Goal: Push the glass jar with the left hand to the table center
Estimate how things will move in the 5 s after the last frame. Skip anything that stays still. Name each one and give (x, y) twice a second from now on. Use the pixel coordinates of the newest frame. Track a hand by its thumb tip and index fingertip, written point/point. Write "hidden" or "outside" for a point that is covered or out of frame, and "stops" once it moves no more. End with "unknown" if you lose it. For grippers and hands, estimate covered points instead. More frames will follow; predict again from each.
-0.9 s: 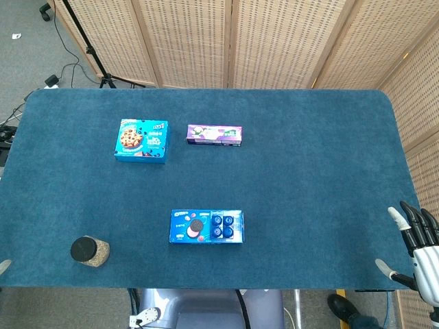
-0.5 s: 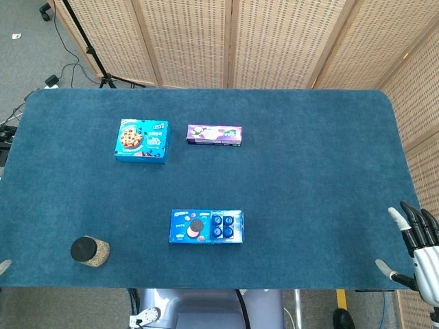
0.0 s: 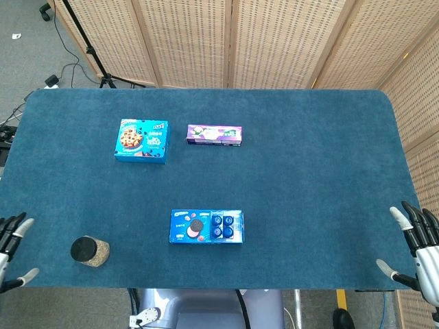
glass jar with black lid: (91, 252) (91, 252) (98, 243) (108, 226) (121, 205) (136, 186) (139, 185) (139, 184) (139, 184) (139, 184) (144, 185)
left robot hand: (37, 270)/(32, 219) (70, 271)/(72, 226) (89, 259)/(91, 215) (104, 240)/(104, 197) (115, 217)/(115, 174) (134, 199)/(135, 157) (134, 203)/(129, 158) (91, 201)/(100, 169) (88, 197)/(98, 170) (109, 194)/(117, 169) (122, 193)/(130, 168)
right robot hand: (377, 260)/(392, 208) (378, 261)/(393, 208) (380, 260)/(396, 207) (383, 258)/(401, 205) (384, 258)/(402, 204) (385, 256)/(403, 202) (384, 256)/(402, 202) (381, 257)/(397, 204) (379, 258)/(395, 204) (381, 257)/(397, 203) (382, 256)/(399, 202)

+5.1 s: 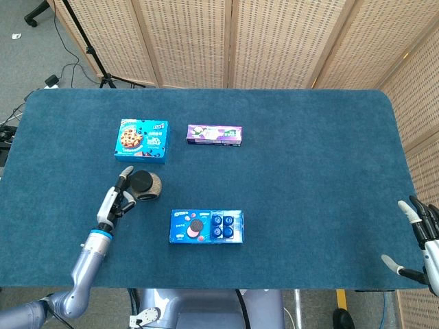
glass jar with black lid: (145, 186) (167, 191) (180, 195) (180, 195) (180, 195) (180, 195) (181, 194) (186, 189) (195, 179) (200, 172) (201, 171)
left robot hand: (124, 193)/(132, 167) (148, 191)/(156, 167) (163, 188)/(171, 164) (164, 185)/(154, 153) (146, 198)/(143, 148) (149, 202)/(155, 157) (165, 203)/(174, 160) (178, 199)/(187, 157) (189, 189)/(198, 148) (192, 184)/(201, 142) (157, 182)/(161, 134)
right robot hand: (383, 256)/(399, 202) (383, 256)/(400, 202) (381, 256)/(398, 202) (381, 256)/(398, 202) (381, 256)/(397, 202) (381, 256)/(397, 202) (382, 255)/(398, 201) (385, 254)/(403, 200) (387, 250)/(407, 196) (388, 249)/(408, 194) (385, 251)/(402, 197)

